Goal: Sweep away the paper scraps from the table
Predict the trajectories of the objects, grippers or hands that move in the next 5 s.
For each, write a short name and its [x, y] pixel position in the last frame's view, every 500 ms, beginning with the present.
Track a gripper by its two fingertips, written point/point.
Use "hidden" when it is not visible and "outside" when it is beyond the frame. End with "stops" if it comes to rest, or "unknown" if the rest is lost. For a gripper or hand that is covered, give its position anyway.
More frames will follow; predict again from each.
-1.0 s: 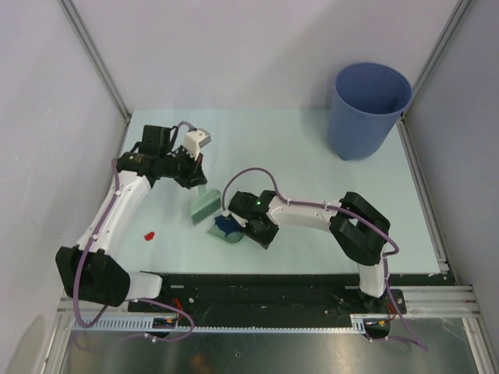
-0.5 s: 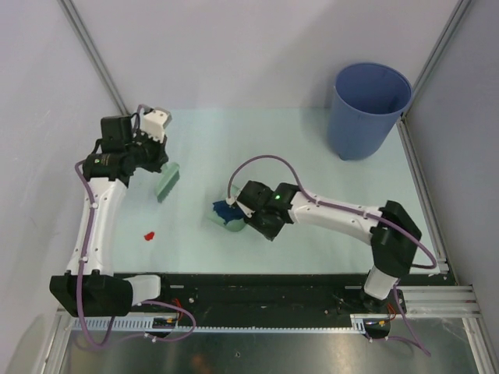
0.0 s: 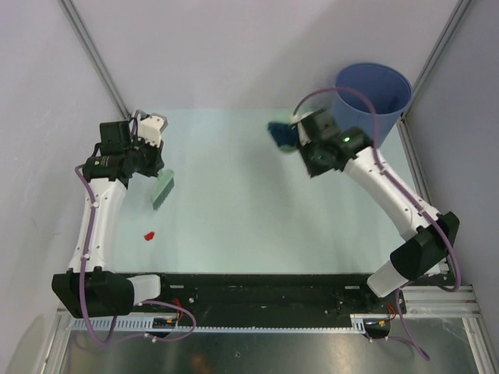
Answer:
green hand brush: [162, 185] [164, 187] [165, 188] [166, 188] [168, 188] [168, 188] [169, 188] [181, 177] hidden [248, 171] [236, 177]
green dustpan: [292, 136] [356, 84] [395, 50] [393, 42] [294, 86] [267, 174] [261, 186] [263, 186] stops
dark blue paper scraps: [283, 134] [354, 88] [398, 60] hidden hidden hidden hidden hidden hidden hidden hidden
robot's left gripper: [162, 164]/[162, 164] [163, 166]/[163, 166] [165, 167]/[165, 167] [166, 167]/[166, 167] [168, 167]/[168, 167] [168, 167]/[168, 167] [168, 167]/[168, 167] [183, 158]/[183, 158] [249, 160]/[249, 160] [276, 171]/[277, 174] [284, 171]/[290, 194]
robot's right gripper: [311, 171]/[317, 168] [400, 100]/[408, 98] [429, 88]/[432, 82] [423, 81]/[429, 76] [316, 125]/[323, 122] [287, 205]/[293, 202] [276, 216]/[292, 208] [276, 200]/[300, 188] [319, 191]/[346, 187] [331, 193]/[359, 193] [340, 191]/[369, 192]

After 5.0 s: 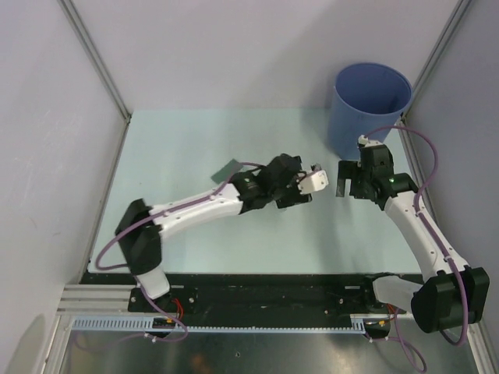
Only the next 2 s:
robot's left gripper: [284, 170]/[292, 193] [189, 143]/[211, 155] [160, 190]/[184, 191] [166, 183]/[191, 186] [165, 180]/[190, 183]
robot's right gripper: [340, 191]/[368, 192] [337, 183]/[365, 185] [349, 194]/[375, 199] [350, 180]/[377, 184] [342, 191]/[368, 192]

